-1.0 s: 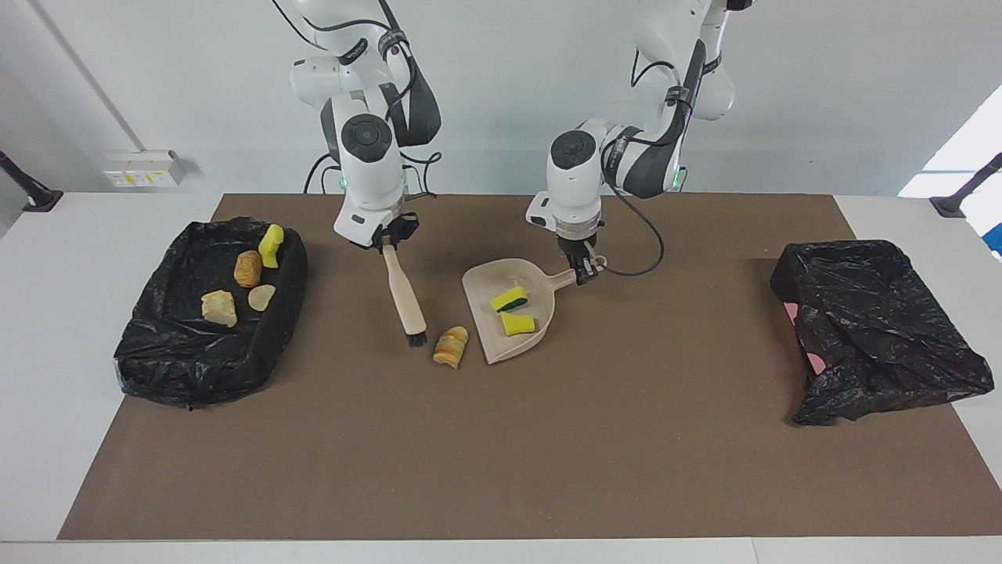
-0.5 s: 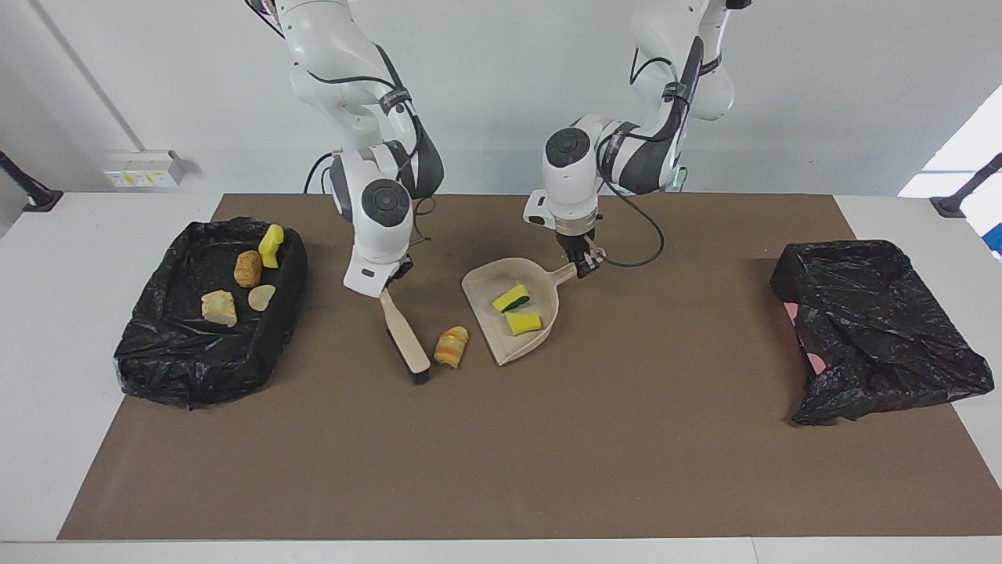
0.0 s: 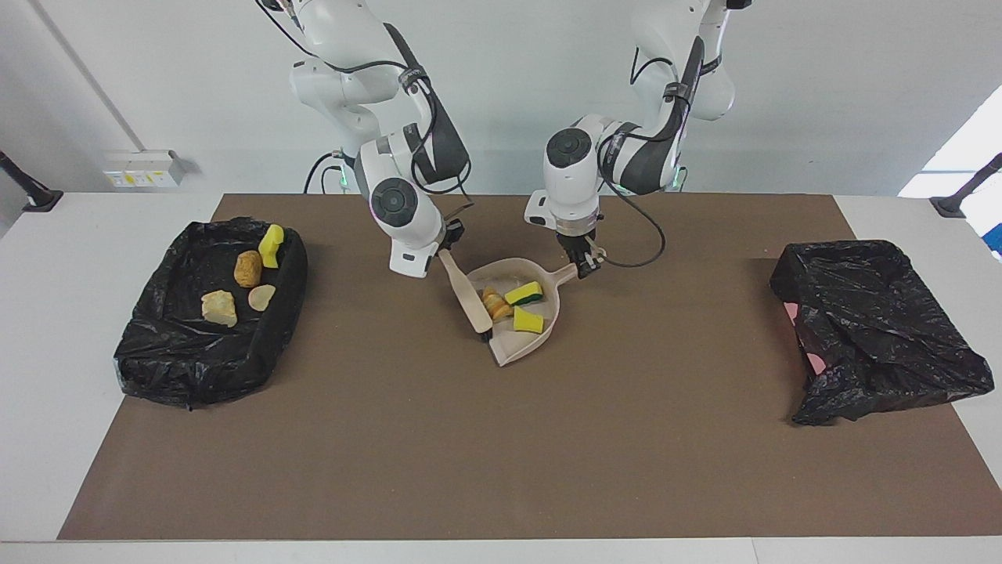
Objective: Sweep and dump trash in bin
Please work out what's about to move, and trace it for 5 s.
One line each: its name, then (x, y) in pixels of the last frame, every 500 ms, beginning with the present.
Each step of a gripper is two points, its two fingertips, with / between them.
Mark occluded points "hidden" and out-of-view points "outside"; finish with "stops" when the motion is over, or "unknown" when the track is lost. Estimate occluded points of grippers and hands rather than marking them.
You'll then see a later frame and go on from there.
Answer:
beige hand brush: (465, 293) (444, 279) (469, 228) (491, 234) (501, 246) stops
beige dustpan: (515, 306) (526, 313) (591, 324) (684, 308) (781, 294) (871, 291) (918, 293) (938, 291) (931, 287) (878, 296) (780, 317)
golden bread piece: (496, 306) (508, 310) (569, 319) (658, 302) (753, 290) (836, 288) (846, 300) (831, 306) (831, 306) (831, 306) hidden
yellow and green sponge piece: (524, 293) (537, 301) (603, 311) (695, 296) (792, 285) (878, 280) (900, 289) (892, 307) hidden hidden (899, 316)
yellow sponge piece: (528, 320) (541, 329) (608, 342) (703, 328) (798, 318) (888, 315) (904, 321) (890, 333) (894, 335) hidden (896, 337)
robot's left gripper: (575, 266)/(582, 276) (585, 274)/(592, 284) (655, 284)/(663, 296) (759, 267)/(769, 281) (860, 261)/(870, 275) (962, 248)/(975, 261) outside outside outside (970, 233)/(986, 245) (831, 248)/(848, 257)
robot's right gripper: (437, 253)/(447, 247) (434, 233)/(445, 231) (462, 182)/(473, 182) (483, 196)/(494, 196) (496, 212)/(506, 211) (489, 216)/(519, 215) (445, 255)/(486, 254) (353, 261)/(402, 261) (265, 212)/(319, 213) (210, 166)/(269, 170) (211, 168)/(269, 172)

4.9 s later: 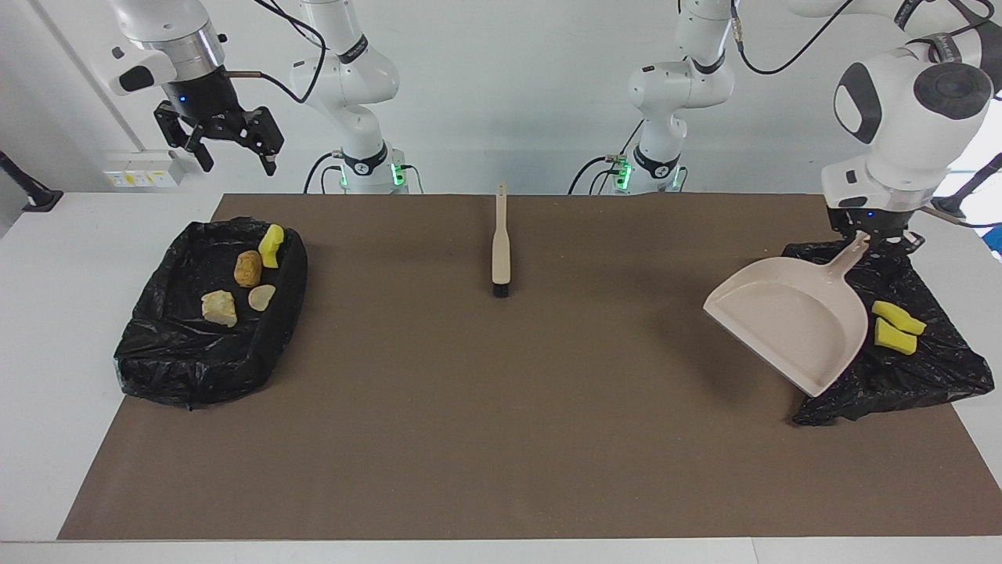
beige dustpan: (794, 316) (677, 318) (593, 330) (538, 351) (516, 373) (509, 380) stops
robot's left gripper: (850, 247)/(867, 257) (702, 242)/(719, 248) (596, 245)/(612, 248) (533, 284)/(548, 286) (512, 306)/(526, 307) (507, 311)/(522, 312) (514, 311)/(556, 313) (581, 308)/(629, 308) (686, 280)/(738, 285) (767, 237)/(820, 242) (756, 213)/(809, 219)

